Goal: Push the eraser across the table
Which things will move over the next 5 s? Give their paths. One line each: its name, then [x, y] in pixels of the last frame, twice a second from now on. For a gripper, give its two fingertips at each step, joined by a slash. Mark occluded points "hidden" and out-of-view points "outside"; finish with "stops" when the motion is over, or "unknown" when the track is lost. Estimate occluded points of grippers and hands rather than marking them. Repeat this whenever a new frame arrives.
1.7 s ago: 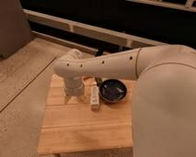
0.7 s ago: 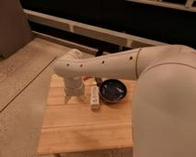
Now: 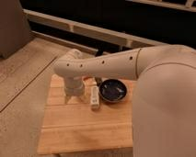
robot's right gripper: [68, 104]/[87, 102] [73, 104]/[82, 103] [78, 102]/[79, 102] [84, 92]/[85, 92] [87, 84]/[88, 84] [88, 83]/[90, 82] [91, 81]/[93, 81] [87, 73]/[88, 73] [94, 72]/[95, 72] [96, 73]/[97, 73] [98, 73]/[99, 73]

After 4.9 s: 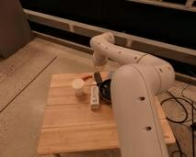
dark rectangular eraser: [98, 79] [98, 79] [98, 79] [98, 78] [98, 73] [98, 72] [98, 73] [99, 75] [98, 74] stops
robot's right gripper: [97, 72]/[98, 72] [100, 77]/[101, 76] [98, 78]/[99, 78] [98, 82]/[99, 82] [97, 71]/[98, 71] [95, 67]/[95, 66] [97, 76]/[98, 76] [100, 87]/[101, 87] [99, 81]/[100, 81] [100, 84]/[101, 84] [99, 75]/[100, 75]

